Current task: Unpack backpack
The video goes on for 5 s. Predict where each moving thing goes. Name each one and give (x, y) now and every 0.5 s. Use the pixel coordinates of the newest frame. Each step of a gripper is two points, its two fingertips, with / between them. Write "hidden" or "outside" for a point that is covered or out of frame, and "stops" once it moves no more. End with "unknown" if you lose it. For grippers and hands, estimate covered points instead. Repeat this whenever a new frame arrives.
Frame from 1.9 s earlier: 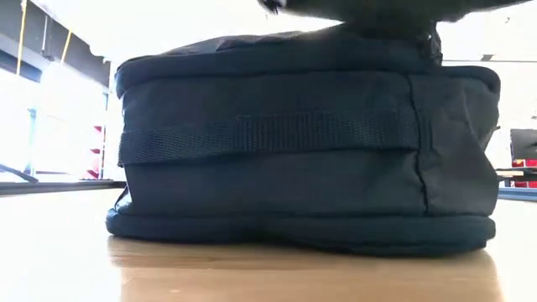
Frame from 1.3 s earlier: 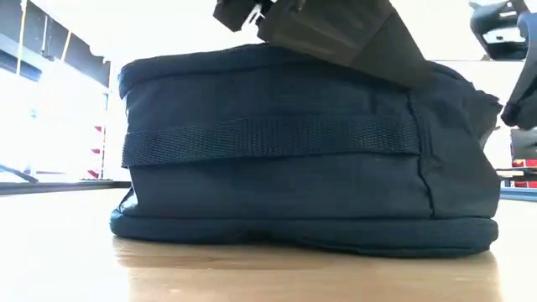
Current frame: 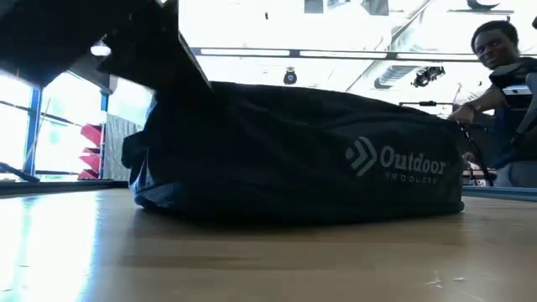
black fabric bag: (294, 157) (298, 156) (298, 156) (303, 157) (317, 159) (331, 161) (326, 161) (316, 161) (269, 158) (197, 153) (125, 149)
robot's left gripper: (215, 79)/(215, 80) outside outside outside outside (256, 117)/(267, 118) (232, 79)/(241, 80) (202, 133)/(211, 136) (61, 115)/(64, 114) outside outside
robot's right gripper: (524, 150)/(524, 150) (534, 138)/(511, 134) outside outside/(481, 64) (443, 80)/(418, 87) (458, 145)/(430, 148) (431, 90)/(407, 94) (405, 151)/(391, 150) (326, 146)/(313, 149) outside (324, 19)/(308, 34)

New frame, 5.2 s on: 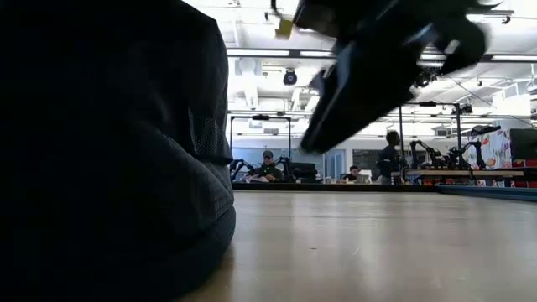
black fabric bag: (96, 147) (55, 117) (46, 130) (63, 141) (49, 142) stops
robot's left gripper: outside outside outside outside outside outside outside (174, 50)/(174, 50) (165, 52)/(165, 52) (165, 57)/(165, 57) (151, 38)/(151, 38)
robot's right gripper: (312, 147)/(304, 148) (127, 214)/(135, 206) (140, 181)/(145, 173) (153, 177)/(154, 175) (31, 184)/(31, 184) outside (382, 52)/(382, 52) (377, 81)/(377, 81) (387, 86)/(387, 86) (391, 101)/(391, 101) (407, 100)/(407, 101)

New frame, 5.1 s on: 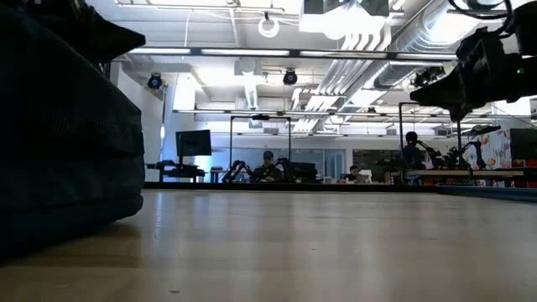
robot's left gripper: (146, 31)/(146, 31) (141, 63)/(141, 63) (144, 68)/(144, 68) (142, 65)/(142, 65) (142, 64)/(142, 64) (121, 50)/(121, 50) stops
robot's right gripper: (410, 97)/(410, 97) (414, 78)/(414, 78) (426, 67)/(426, 67) (427, 71)/(427, 71) (416, 80)/(416, 80) (416, 80)/(416, 80) (416, 79)/(416, 80) (461, 25)/(461, 25) (437, 89)/(437, 89) (435, 105)/(435, 105) (443, 68)/(443, 68)

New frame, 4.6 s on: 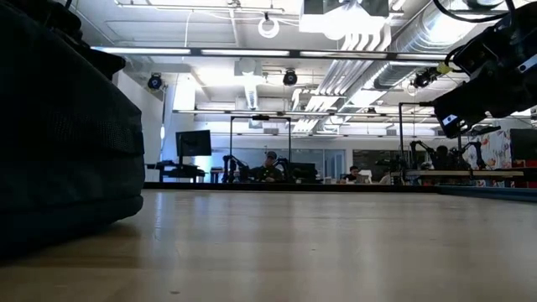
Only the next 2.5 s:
robot's right gripper: (435, 105)/(435, 105) (445, 52)/(445, 52) (443, 56)/(443, 56) stops

